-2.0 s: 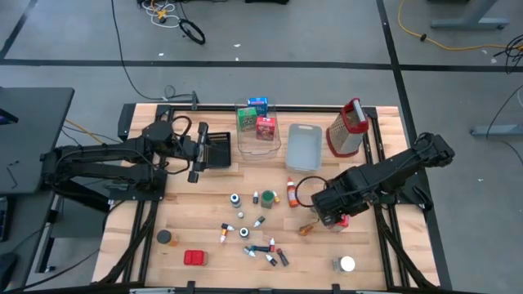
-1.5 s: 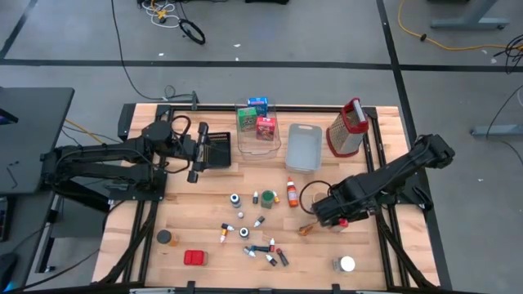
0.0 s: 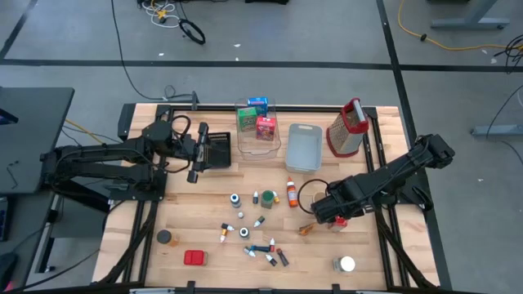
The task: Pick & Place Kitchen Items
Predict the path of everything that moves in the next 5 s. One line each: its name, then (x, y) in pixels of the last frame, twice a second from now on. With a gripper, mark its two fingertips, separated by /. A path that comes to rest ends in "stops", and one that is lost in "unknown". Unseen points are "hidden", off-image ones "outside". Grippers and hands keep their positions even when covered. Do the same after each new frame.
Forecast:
red carton box: (338, 220) (338, 220) (338, 220) (338, 220) (342, 219) (342, 219) (332, 189) (312, 163) (280, 139) (264, 127) (256, 130)
robot's right gripper: (334, 218)/(349, 215) (337, 220)/(352, 217) (337, 217)/(351, 214) (336, 215)/(351, 213) (341, 214)/(355, 213) (343, 214)/(350, 213) (337, 197)/(345, 195) (318, 166)/(323, 161) (286, 143)/(289, 135) (264, 133)/(265, 126) (260, 135)/(260, 129)

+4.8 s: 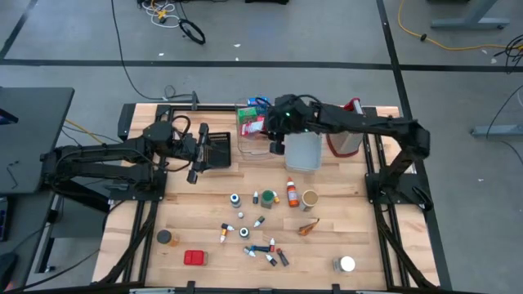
red carton box: (256, 127) (257, 133) (259, 139) (261, 145) stops
robot's left gripper: (228, 152)/(225, 165) (228, 152)/(225, 165) (228, 152)/(225, 165) (228, 153)/(225, 165) (228, 153)/(225, 164) (228, 153)/(225, 164) (226, 175)/(221, 186) (237, 187)/(234, 198) (241, 190)/(238, 201) stops
robot's right gripper: (261, 133)/(262, 126) (259, 139)/(259, 132) (256, 141)/(256, 131) (253, 139)/(254, 129) (252, 149)/(251, 139) (268, 205)/(263, 195) (273, 199)/(270, 189) (275, 192)/(273, 182) stops

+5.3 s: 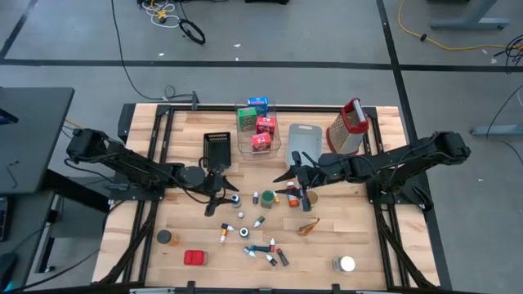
blue bottle with white cap: (235, 201) (235, 199) (237, 192) (232, 174) (226, 154) (221, 138) (226, 136) stops
robot's left gripper: (238, 191)/(236, 201) (238, 188)/(237, 198) (239, 187)/(238, 189) (232, 167)/(233, 170) (217, 135)/(219, 137) (222, 128)/(224, 130) (226, 128)/(228, 131) (225, 127)/(229, 132) (230, 134)/(230, 143) (233, 183)/(227, 194) (238, 207)/(232, 218)

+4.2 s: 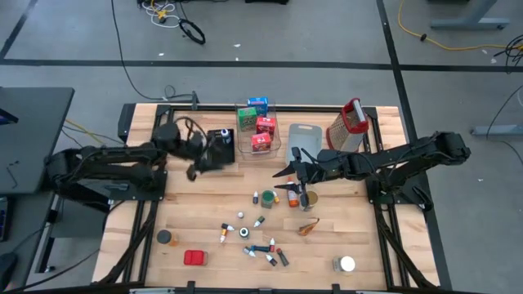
dark bottle with white cap: (244, 234) (244, 234) (244, 234) (244, 234) (244, 234) (241, 210) (221, 179) (203, 170) (193, 173) (189, 177) (190, 182)
robot's left gripper: (229, 161)/(224, 171) (235, 194)/(229, 204) (240, 217)/(234, 228) (252, 231)/(246, 242) (251, 232)/(248, 239) (252, 213)/(251, 220) (220, 155)/(224, 162) (220, 146)/(220, 146) (209, 151)/(213, 158) (203, 167)/(206, 176) (197, 166)/(200, 175)

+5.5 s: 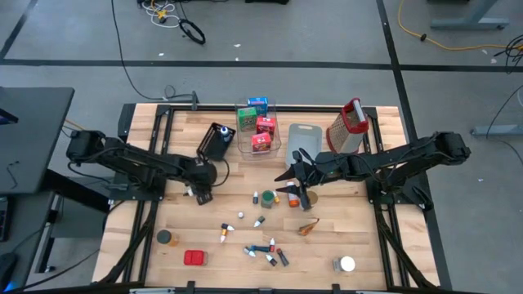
dark bottle with white cap: (191, 186) (204, 187) (223, 179) (239, 170) (234, 167) (231, 171) (231, 171) (237, 174) (256, 174) (251, 181) (246, 188)
robot's left gripper: (207, 181)/(210, 189) (220, 184)/(223, 191) (245, 179)/(245, 187) (243, 164)/(241, 174) (237, 161)/(234, 172) (235, 166)/(231, 177) (235, 166)/(232, 178) (240, 170)/(235, 186) (239, 168)/(235, 184) (239, 169)/(236, 180) (244, 173)/(243, 180)
robot's right gripper: (276, 190)/(275, 181) (275, 189)/(274, 180) (269, 179)/(269, 169) (257, 181)/(258, 166) (232, 183)/(232, 170) (228, 179)/(229, 174) (229, 180)/(229, 177) (235, 181)/(236, 179) (272, 177)/(273, 174) (269, 172)/(269, 171) (251, 169)/(250, 170)

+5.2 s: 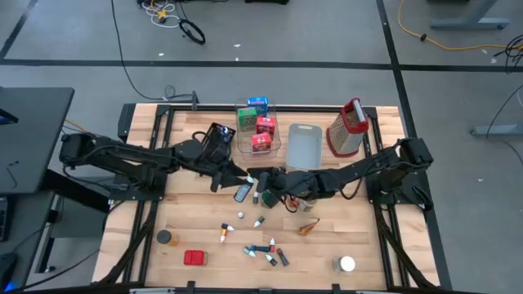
dark bottle with white cap: (244, 190) (242, 187) (243, 187) (243, 187) (243, 186) (239, 184) (232, 165) (219, 144) (212, 135) (212, 134) (214, 131)
robot's left gripper: (248, 175)/(246, 182) (249, 177)/(247, 185) (249, 178)/(247, 183) (249, 178)/(247, 183) (249, 178)/(247, 184) (249, 178)/(246, 185) (235, 158)/(233, 168) (210, 127)/(218, 132) (210, 129)/(218, 133) stops
robot's right gripper: (248, 170)/(247, 170) (246, 167)/(245, 167) (245, 166)/(244, 166) (246, 166)/(245, 165) (250, 163)/(249, 158) (248, 178)/(250, 167) (268, 193)/(268, 181) (272, 183)/(272, 171) stops

